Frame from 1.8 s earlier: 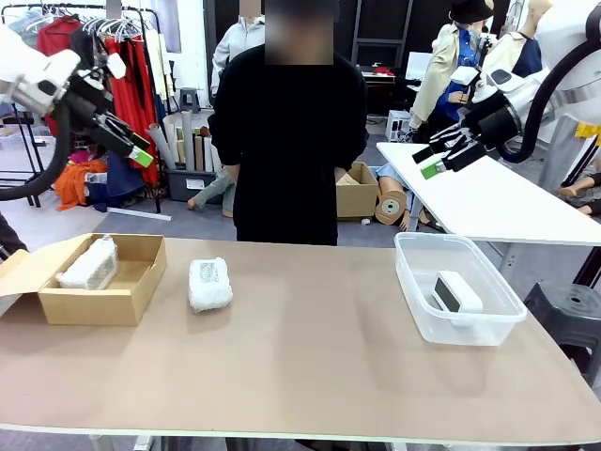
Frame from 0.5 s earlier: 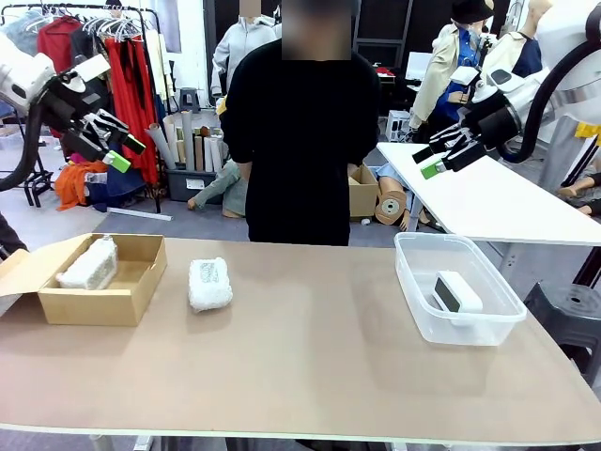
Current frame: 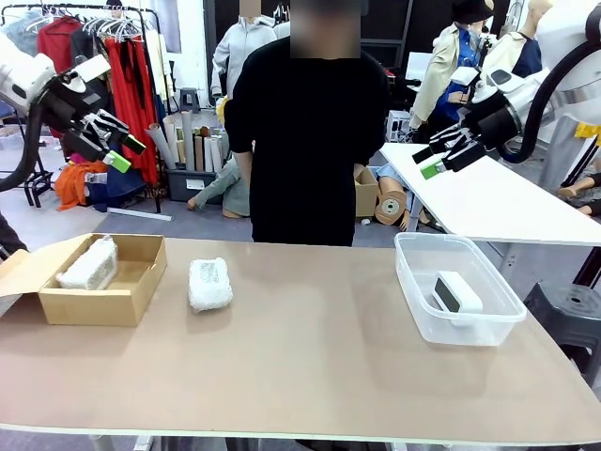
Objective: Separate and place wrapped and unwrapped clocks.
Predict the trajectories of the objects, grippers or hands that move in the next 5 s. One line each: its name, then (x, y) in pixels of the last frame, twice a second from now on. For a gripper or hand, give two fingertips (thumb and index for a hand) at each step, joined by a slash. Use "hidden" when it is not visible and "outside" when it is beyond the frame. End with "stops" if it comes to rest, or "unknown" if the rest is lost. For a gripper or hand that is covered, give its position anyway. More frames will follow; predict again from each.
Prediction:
hand on the left: outside (213, 210)/(207, 217) (228, 197)/(219, 210) (239, 223)/(225, 242) (241, 223)/(227, 242) (241, 222)/(226, 240) (241, 221)/(226, 238) (243, 219)/(229, 235) (245, 218)/(233, 233) stops
robot's left gripper: (127, 167)/(142, 150) (127, 167)/(142, 150) (127, 167)/(142, 150) (127, 167)/(142, 150) (127, 167)/(142, 150) (127, 167)/(142, 150) (138, 172)/(150, 156) (171, 191)/(168, 175) (186, 214)/(176, 197) (184, 211)/(174, 194) (195, 209)/(168, 196)

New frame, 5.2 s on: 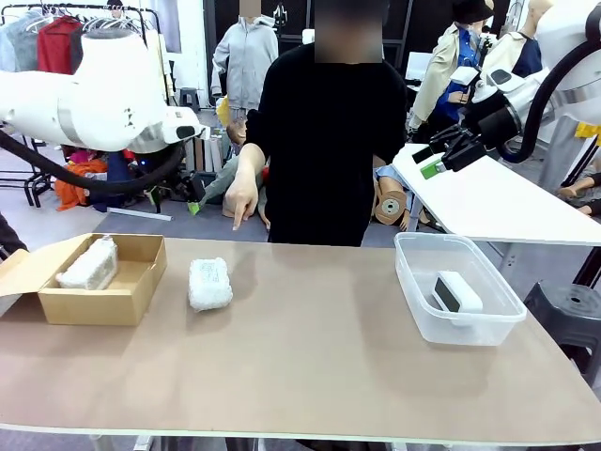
bubble-wrapped clock: (210, 285) (210, 285) (210, 285) (210, 285) (210, 285) (210, 285) (209, 285) (210, 286) (211, 282) (211, 270) (211, 251)
hand on the left: (247, 217)/(235, 229) (247, 217)/(235, 230) (248, 216)/(235, 230) (247, 217)/(234, 231) (246, 219)/(232, 232) (247, 221)/(233, 233) (247, 220)/(232, 232) (253, 217)/(243, 224) (258, 214)/(251, 217) outside outside
robot's left gripper: (194, 211)/(159, 201) (218, 238)/(178, 236) (232, 240)/(193, 242) (231, 247)/(192, 250) (231, 264)/(193, 271) (229, 273)/(192, 279) (225, 277)/(188, 283) (226, 280)/(190, 286) (226, 284)/(190, 289) (224, 284)/(193, 288) (229, 251)/(196, 253)

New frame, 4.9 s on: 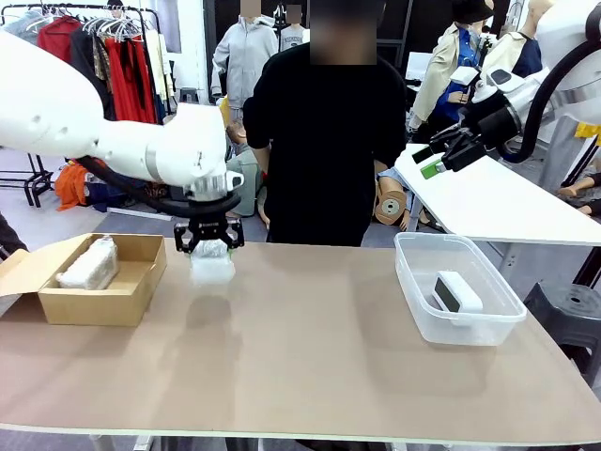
bubble-wrapped clock: (211, 260) (211, 216) (211, 171) (217, 153) (217, 154) (217, 154) (217, 155) (207, 168) (174, 196) (125, 211) (119, 224)
robot's left gripper: (228, 260)/(196, 262) (228, 217)/(194, 216) (230, 175)/(195, 173) (240, 156)/(205, 152) (238, 158)/(204, 155) (238, 158)/(204, 155) (238, 158)/(204, 155) (236, 167)/(201, 164) (199, 200)/(164, 198) (144, 215)/(109, 207) (140, 228)/(107, 218)

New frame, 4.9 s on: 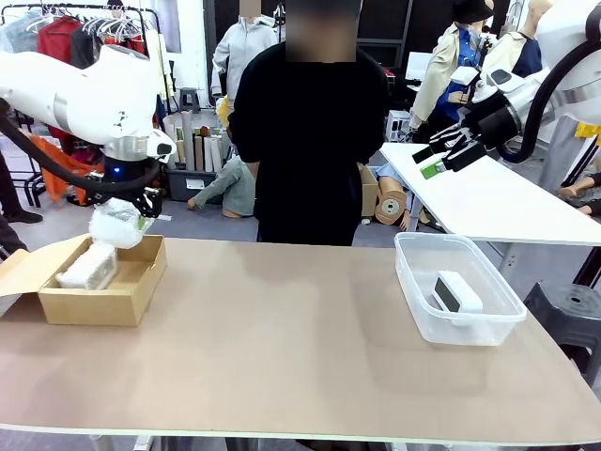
bubble-wrapped clock: (119, 224) (120, 225) (120, 240) (114, 256) (116, 264) (118, 271) (118, 276) stops
robot's left gripper: (139, 228)/(105, 218) (140, 229)/(106, 219) (139, 244)/(105, 236) (133, 259)/(99, 252) (136, 266)/(104, 258) (138, 273)/(106, 267) (141, 279)/(109, 274) (138, 282)/(106, 277) (139, 281)/(104, 275) (140, 277)/(102, 271) (141, 264)/(102, 259)

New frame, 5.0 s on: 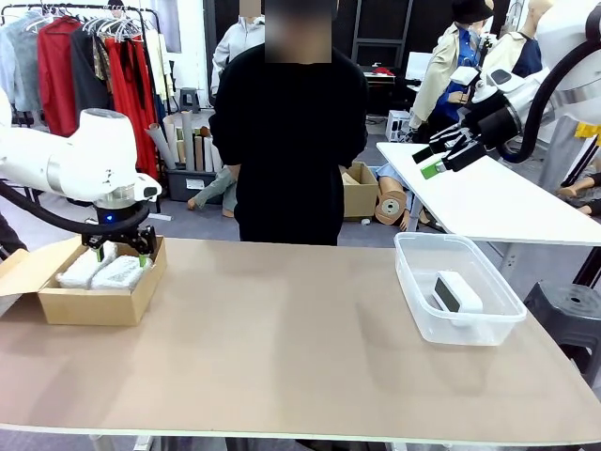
robot's left gripper: (141, 264)/(102, 259) (139, 258)/(100, 254) (140, 260)/(101, 255) (140, 260)/(101, 255) (148, 250)/(111, 245) (152, 237)/(128, 230) (147, 225)/(144, 210) (149, 216)/(153, 196) (149, 217)/(154, 197) (134, 198)/(150, 180) (141, 176)/(154, 158)

